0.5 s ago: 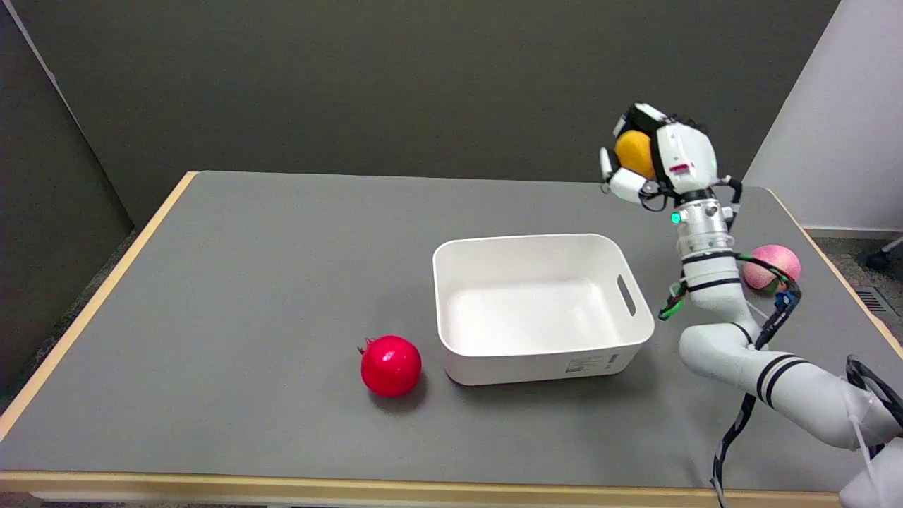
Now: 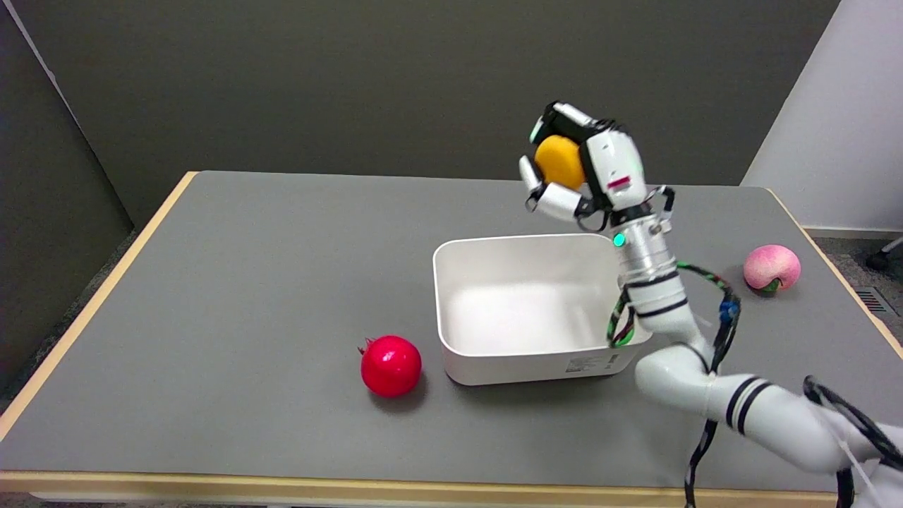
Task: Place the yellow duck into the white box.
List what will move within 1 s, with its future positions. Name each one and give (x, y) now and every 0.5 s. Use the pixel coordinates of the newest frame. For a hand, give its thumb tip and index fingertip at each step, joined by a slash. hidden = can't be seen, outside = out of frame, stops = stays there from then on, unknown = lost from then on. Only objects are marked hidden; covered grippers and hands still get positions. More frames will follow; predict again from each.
round yellow-orange toy: (562, 162) (540, 206) (543, 216)
white five-fingered robot hand: (523, 159)/(535, 138) (502, 202)/(514, 179) (504, 213)/(514, 185)

